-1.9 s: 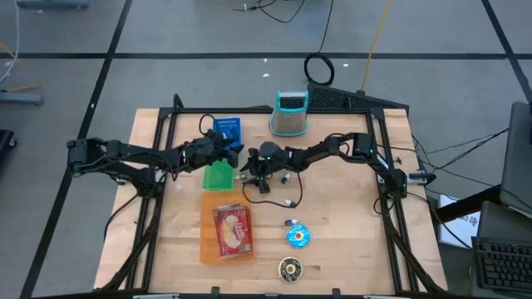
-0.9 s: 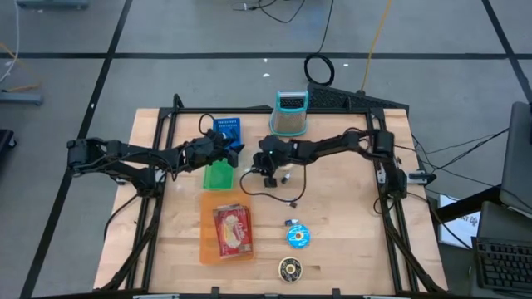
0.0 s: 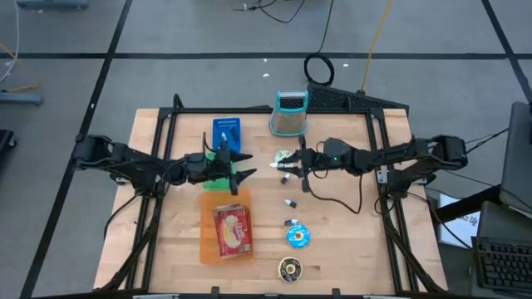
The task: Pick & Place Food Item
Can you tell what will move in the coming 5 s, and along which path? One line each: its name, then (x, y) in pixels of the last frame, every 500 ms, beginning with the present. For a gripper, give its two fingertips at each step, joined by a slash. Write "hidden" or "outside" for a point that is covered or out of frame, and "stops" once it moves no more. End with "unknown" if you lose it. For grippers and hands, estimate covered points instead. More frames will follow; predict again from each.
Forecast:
robot's left gripper: (253, 157)/(257, 170) (276, 160)/(279, 174) (277, 164)/(279, 179) (275, 169)/(276, 184) (274, 167)/(276, 182) (274, 166)/(275, 181) (274, 168)/(275, 177) (275, 172)/(275, 176) (268, 156)/(269, 159) (230, 137)/(232, 138) (227, 137)/(232, 139)
robot's right gripper: (277, 167)/(277, 163) (277, 173)/(277, 169) (278, 174)/(277, 170) (278, 172)/(278, 168) (278, 173)/(277, 169) (277, 174)/(277, 170) (277, 176)/(277, 172) (277, 176)/(276, 172) (282, 178)/(281, 168) (294, 181)/(293, 171) (295, 181)/(293, 171)

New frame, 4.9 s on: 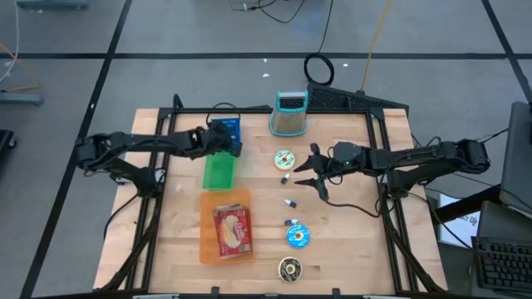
robot's left gripper: (229, 138)/(231, 139) (225, 133)/(235, 138) (243, 128)/(252, 140) (258, 150)/(263, 164) (261, 148)/(267, 163) stops
robot's right gripper: (294, 181)/(293, 171) (296, 183)/(295, 174) (297, 206)/(297, 197) (293, 219)/(292, 210) (294, 224)/(293, 215) (289, 223)/(289, 214) (291, 206)/(292, 197) stops

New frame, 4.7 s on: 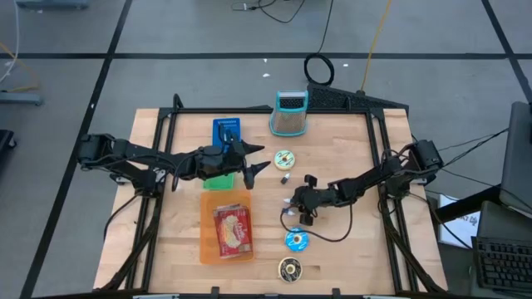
small white bulb with dark base: (288, 201) (293, 193) (298, 184) (302, 185) (305, 187) (305, 187) (305, 186) (302, 179) (292, 166) (252, 135) hidden
robot's left gripper: (264, 147)/(270, 161) (264, 148)/(270, 161) (272, 154)/(276, 168) (299, 172)/(299, 188) (303, 177)/(303, 193) (309, 177)/(309, 194) (309, 177)/(309, 191) (308, 181)/(308, 185) (298, 165)/(299, 169) (254, 133)/(256, 136) (229, 134)/(233, 135)
robot's right gripper: (291, 205)/(292, 198) (292, 203)/(293, 200) (301, 187)/(301, 184) (303, 185)/(304, 182) (305, 189)/(305, 185) stops

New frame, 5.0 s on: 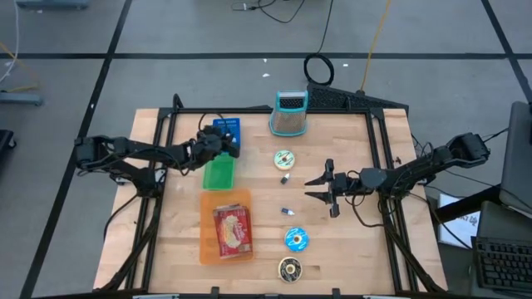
robot's left gripper: (229, 134)/(233, 135) (228, 139)/(232, 140) (227, 139)/(233, 141) (244, 140)/(250, 145) (249, 139)/(255, 146) stops
robot's right gripper: (305, 192)/(304, 185) (305, 192)/(304, 185) (305, 192)/(304, 185) (301, 198)/(300, 191) (291, 219)/(291, 210) (289, 221)/(289, 210) (289, 214)/(289, 209) (288, 210)/(288, 209) (285, 212)/(286, 203) (285, 214)/(285, 205) (283, 210)/(284, 204)

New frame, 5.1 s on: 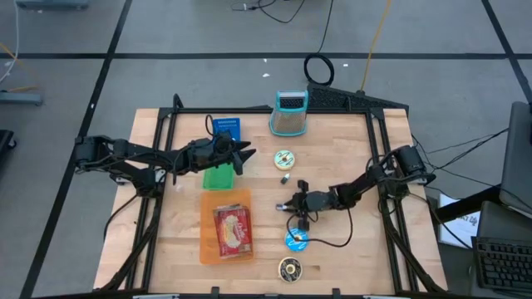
small white bulb with blue base: (283, 207) (283, 189) (288, 182) (288, 185) (279, 175) (264, 156) (249, 137) (231, 138) (228, 138) stops
robot's left gripper: (251, 143)/(255, 150) (255, 158)/(258, 167) (272, 175)/(272, 188) (288, 179)/(289, 192) (288, 182)/(288, 187) (277, 153)/(279, 158) (248, 135)/(251, 139) (228, 137)/(232, 139) (228, 138)/(231, 140) (225, 136)/(229, 138) (223, 136)/(230, 139)
robot's right gripper: (283, 208)/(283, 204) (285, 191)/(286, 188) (290, 184)/(291, 181) (290, 188)/(290, 185) (290, 188)/(290, 185) (290, 193)/(291, 183) (291, 190)/(292, 178) stops

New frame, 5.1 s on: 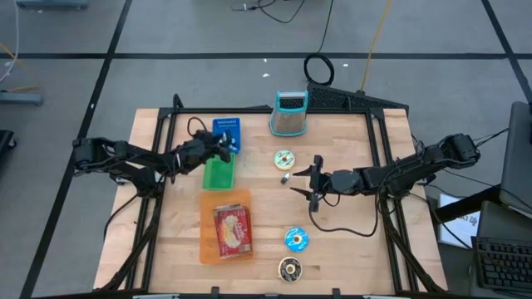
small white bulb with dark base: (285, 179) (284, 178) (282, 177) (280, 176) (281, 177) (282, 178) (283, 181) hidden hidden (315, 199) (312, 199)
robot's left gripper: (224, 135)/(232, 139) (239, 131)/(246, 138) (245, 138)/(251, 147) (245, 140)/(251, 148) (246, 142)/(252, 151) stops
robot's right gripper: (290, 187)/(292, 175) (287, 183)/(287, 173) (285, 181)/(285, 172) (284, 180)/(285, 171) (283, 181)/(285, 172) (275, 179)/(277, 169) (278, 189)/(278, 179) (287, 195)/(286, 185) (303, 194)/(304, 183) (317, 203)/(314, 193) (317, 201)/(315, 193)

